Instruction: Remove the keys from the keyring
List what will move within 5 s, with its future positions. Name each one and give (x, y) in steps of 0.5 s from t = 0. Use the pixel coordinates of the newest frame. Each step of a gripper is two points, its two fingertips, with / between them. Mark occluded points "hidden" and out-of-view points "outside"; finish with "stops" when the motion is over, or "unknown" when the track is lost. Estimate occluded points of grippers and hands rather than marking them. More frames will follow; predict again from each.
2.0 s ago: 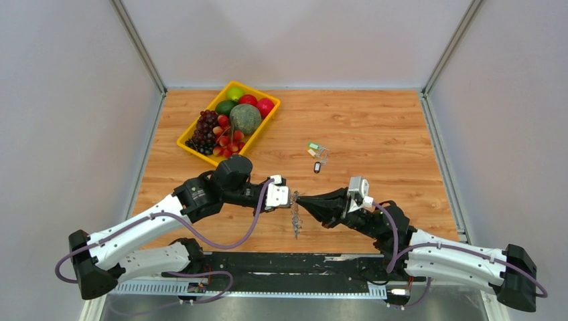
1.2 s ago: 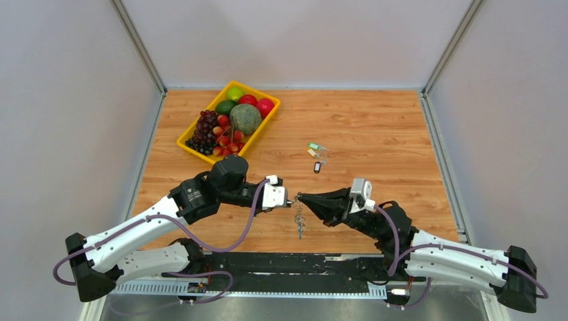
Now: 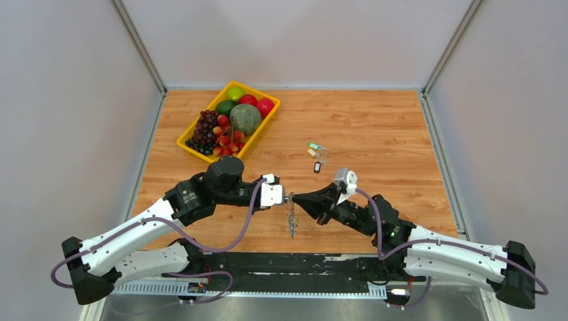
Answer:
large metal keyring with blue handle: (292, 215) (288, 218) (292, 221) (298, 223) (295, 218) (295, 211) (296, 211) (276, 222) stops
robot's right gripper: (293, 196)/(293, 196) (291, 199)/(291, 199) (293, 201)/(293, 201) (298, 203)/(298, 203) (294, 205)/(294, 205) (293, 209)/(293, 209) (293, 210)/(293, 207) (297, 214)/(298, 207) (291, 216)/(291, 211) (287, 216)/(287, 210) (284, 215)/(285, 210)

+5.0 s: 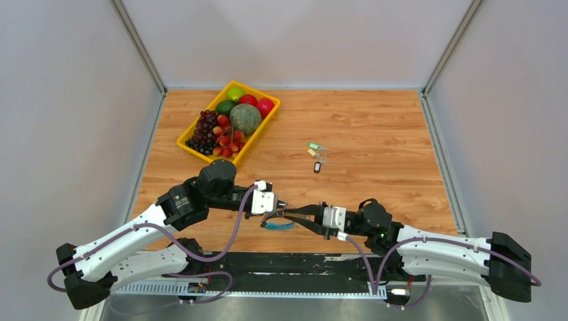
robot's left gripper: (285, 206)/(285, 206) (285, 207)/(285, 207) (285, 205)/(285, 205) (285, 206)/(285, 206) (285, 205)/(285, 205) (282, 196)/(282, 196) stops
robot's right gripper: (284, 214)/(285, 210) (284, 212)/(285, 207) (283, 210)/(283, 210) (291, 209)/(291, 209) (291, 211)/(292, 203) (286, 206)/(289, 199) (282, 203)/(285, 196) (281, 200)/(283, 198) (285, 198)/(285, 198) (288, 195)/(288, 195) (286, 190)/(286, 190)

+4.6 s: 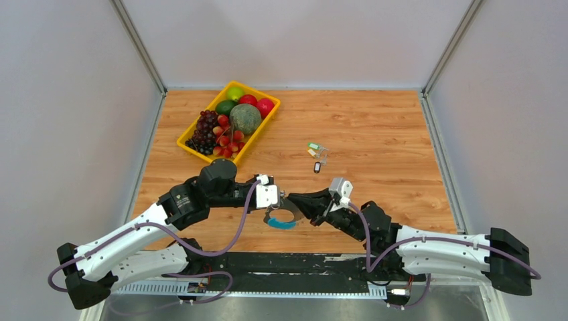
large metal keyring with blue handle: (283, 214) (287, 212) (291, 208) (287, 214) (285, 219) (283, 219) (282, 227) (286, 228) (289, 218) stops
robot's left gripper: (283, 197)/(283, 197) (282, 198)/(282, 198) (281, 204)/(281, 204) (282, 203)/(282, 203) (283, 205)/(283, 205) (284, 207)/(284, 207) (285, 208)/(285, 208) (285, 207)/(285, 207) (285, 204)/(285, 204) stops
robot's right gripper: (289, 195)/(289, 195) (284, 189)/(284, 189) (278, 195)/(278, 195) (295, 206)/(298, 200) (296, 212)/(299, 205) (289, 215)/(291, 206) (285, 213)/(287, 205) (286, 210)/(286, 210) (292, 202)/(292, 202) (288, 196)/(288, 196) (285, 200)/(289, 193)

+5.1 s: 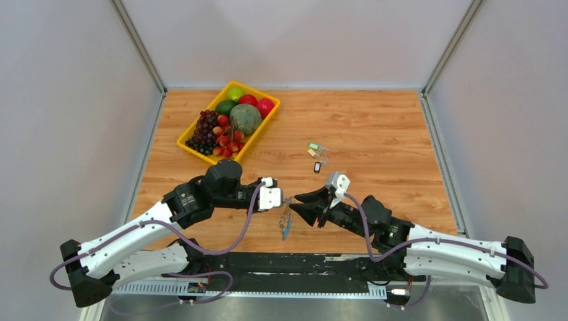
robot's right gripper: (290, 204)/(294, 197) (296, 212)/(299, 205) (290, 216)/(292, 208) (287, 217)/(288, 210) (283, 215)/(285, 208) (280, 210)/(280, 208) (288, 208)/(288, 208) (297, 204)/(297, 204) (293, 211)/(295, 206) (289, 214)/(292, 204) (283, 210)/(284, 207)

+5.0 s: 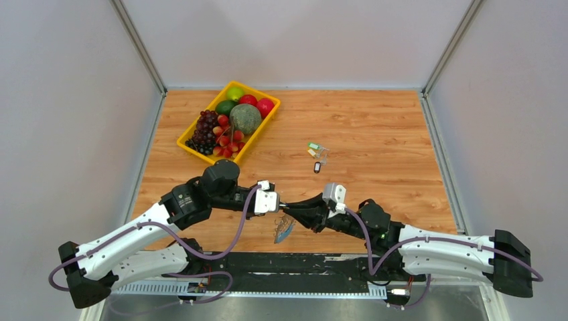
large metal keyring with blue handle: (285, 226) (284, 225) (286, 225) (287, 226) (287, 225) (285, 228) (290, 218) (290, 213) (294, 210) (297, 216) (297, 221)
robot's right gripper: (283, 209)/(284, 207) (291, 206)/(291, 206) (291, 206)/(291, 206) (286, 209)/(287, 206) (285, 210)/(286, 207) (286, 209)/(286, 209) (294, 197)/(294, 197) (296, 193)/(296, 193) (298, 189)/(298, 189) (301, 189)/(303, 188) (307, 200)/(311, 193)

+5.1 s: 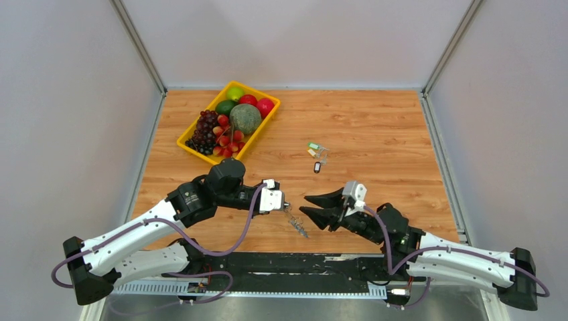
large metal keyring with blue handle: (296, 222) (286, 224) (283, 227) (300, 210) (296, 220) (283, 226) (284, 227) (293, 215) (292, 225) (283, 218) (286, 214)
robot's right gripper: (300, 207)/(304, 198) (287, 214)/(290, 204) (287, 208)/(287, 208) (299, 194)/(299, 194) (299, 200)/(305, 192) (294, 208)/(299, 197) (288, 207)/(288, 207) (303, 196)/(304, 195) (303, 201)/(312, 187) (290, 217)/(293, 205) (288, 212)/(288, 211)

